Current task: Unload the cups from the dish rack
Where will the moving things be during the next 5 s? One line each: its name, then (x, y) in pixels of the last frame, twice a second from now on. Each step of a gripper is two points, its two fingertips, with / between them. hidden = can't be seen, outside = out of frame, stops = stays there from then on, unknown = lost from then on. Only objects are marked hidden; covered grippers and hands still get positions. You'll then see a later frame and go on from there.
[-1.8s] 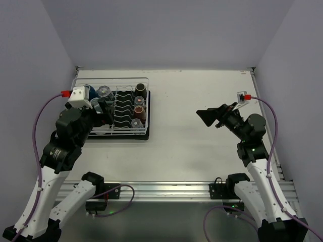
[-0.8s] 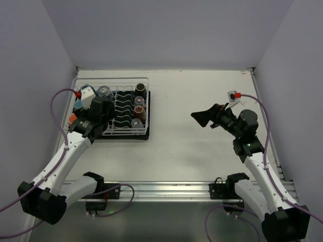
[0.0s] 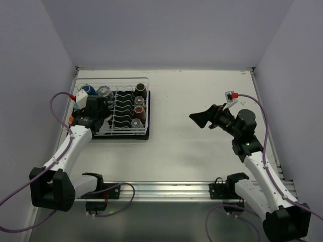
white mug: (100, 125) (101, 124) (102, 123) (102, 123) (102, 123) (102, 123) (102, 121) (102, 116) (124, 106) (143, 108) (145, 111)
robot's left gripper: (88, 122)/(103, 112) (89, 122)/(101, 112) (90, 113)/(93, 111) (89, 121)/(106, 113) (89, 121)/(107, 116) (92, 122)/(110, 119) (93, 123)/(108, 121) (89, 116)/(106, 113) (116, 104)/(128, 102) (140, 105)/(146, 106) (144, 110)/(148, 110)
robot's right gripper: (190, 115)/(200, 113) (190, 115)/(199, 114) (184, 119)/(194, 117) (183, 119)/(193, 117) (183, 119)/(193, 116) (184, 118)/(194, 116) (183, 118)/(194, 116) (177, 120)/(187, 118) (166, 117)/(170, 114) (151, 116)/(154, 112) (147, 116)/(147, 115)

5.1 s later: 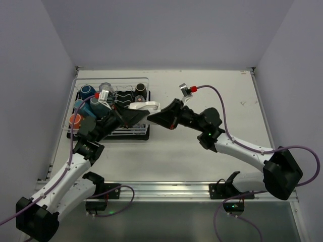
white mug: (146, 112) (159, 110) (176, 98) (177, 101) (176, 106) stops
robot's left gripper: (145, 110)/(148, 110) (141, 109)/(149, 113) (113, 114)/(130, 117) (108, 120)/(126, 122) (106, 119)/(124, 120) (100, 117)/(119, 115) (89, 106)/(107, 100) (89, 108)/(107, 103) (92, 104)/(109, 102) (92, 102)/(110, 101) (94, 103)/(108, 101)
robot's right gripper: (148, 117)/(148, 117) (158, 115)/(159, 115) (174, 100)/(175, 100) (172, 103)/(172, 103) (170, 109)/(172, 108) (165, 99)/(178, 94) (170, 107)/(183, 102) stops

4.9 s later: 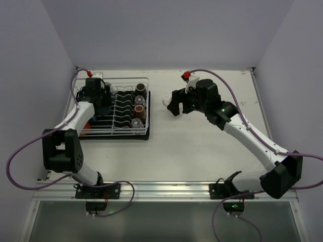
grey-green mug: (101, 106) (102, 109) (120, 103) (132, 104) (141, 106) (147, 108) (165, 110) (192, 97) (199, 100) (197, 103) (196, 103)
robot's left gripper: (95, 103)/(108, 101) (93, 107)/(108, 104) (107, 101)/(120, 98) (134, 105)/(141, 103) (137, 104)/(141, 104) (145, 106)/(148, 106) (132, 108)/(143, 112) (110, 113)/(128, 116) stops
robot's right gripper: (168, 107)/(181, 101) (164, 107)/(176, 102) (153, 115)/(159, 111) (148, 117)/(154, 111) (147, 120)/(152, 115) (143, 117)/(144, 115) (157, 118)/(158, 117) (193, 88)/(195, 88) (192, 101)/(194, 101) (190, 102)/(192, 102) (189, 104)/(192, 104)

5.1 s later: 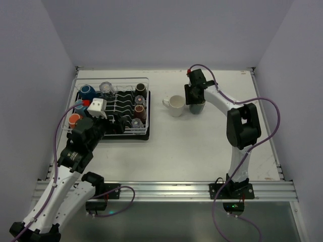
dark blue mug: (90, 96) (90, 96) (90, 96) (90, 96) (90, 96) (90, 96) (89, 95) (117, 97) (131, 100) (139, 104) (150, 111)
robot's left gripper: (108, 115)/(126, 118) (99, 112)/(118, 112) (78, 106)/(96, 99) (78, 94)/(94, 87) (82, 94)/(97, 89) (82, 94)/(95, 89) (74, 90)/(89, 84) (105, 94)/(118, 91) (124, 98)/(131, 96) (135, 104)/(139, 102) (133, 101)/(140, 103)
robot's right gripper: (188, 103)/(193, 103) (193, 90)/(202, 90) (190, 105)/(197, 105) (188, 102)/(195, 102) (187, 103)/(194, 103) (184, 104)/(191, 104) (166, 108)/(173, 106) (149, 108)/(154, 105) (144, 111)/(148, 107) (138, 111)/(140, 109) (148, 115)/(148, 115)

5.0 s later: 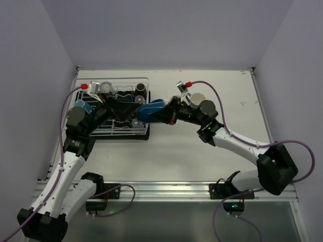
dark blue mug: (151, 111) (193, 99) (223, 94) (219, 102) stops
robot's left gripper: (132, 101)/(140, 104) (119, 109)/(133, 116) (118, 121)/(133, 128) (117, 121)/(133, 127) (116, 121)/(132, 126) (103, 118)/(122, 119) (84, 103)/(103, 96) (71, 109)/(86, 100) (76, 108)/(89, 101) (78, 108)/(91, 101) (81, 104)/(91, 98)
robot's right gripper: (149, 115)/(149, 115) (194, 90)/(196, 90) (217, 93)/(219, 94) (211, 102)/(213, 102) (208, 100)/(213, 101) (214, 90)/(222, 93) (192, 108)/(199, 108) (190, 109)/(197, 108) (188, 110)/(194, 110) (187, 111)/(193, 110) (181, 113)/(189, 112)

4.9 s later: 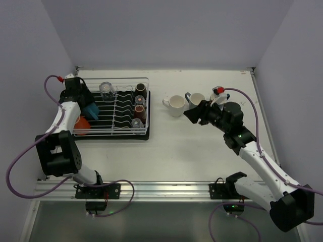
light blue flower mug: (89, 109) (90, 104) (117, 107) (141, 112) (150, 113) (184, 112) (227, 105) (244, 101) (240, 102) (237, 103) (237, 103)
robot's left gripper: (81, 106)/(91, 100) (79, 100)/(89, 93) (110, 99)/(118, 96) (137, 105)/(141, 105) (144, 106)/(146, 106) (134, 104)/(145, 111) (123, 115)/(137, 124) (121, 117)/(136, 126) (122, 117)/(137, 126) (119, 116)/(135, 123) (107, 111)/(125, 110)
robot's right gripper: (184, 112)/(191, 111) (160, 115)/(170, 113) (146, 113)/(153, 111) (146, 113)/(151, 111) (149, 114)/(149, 114) (167, 114)/(168, 114) (232, 102)/(233, 102) (239, 97)/(240, 98) (232, 101)/(233, 101) (231, 93)/(240, 98) (215, 99)/(223, 103)

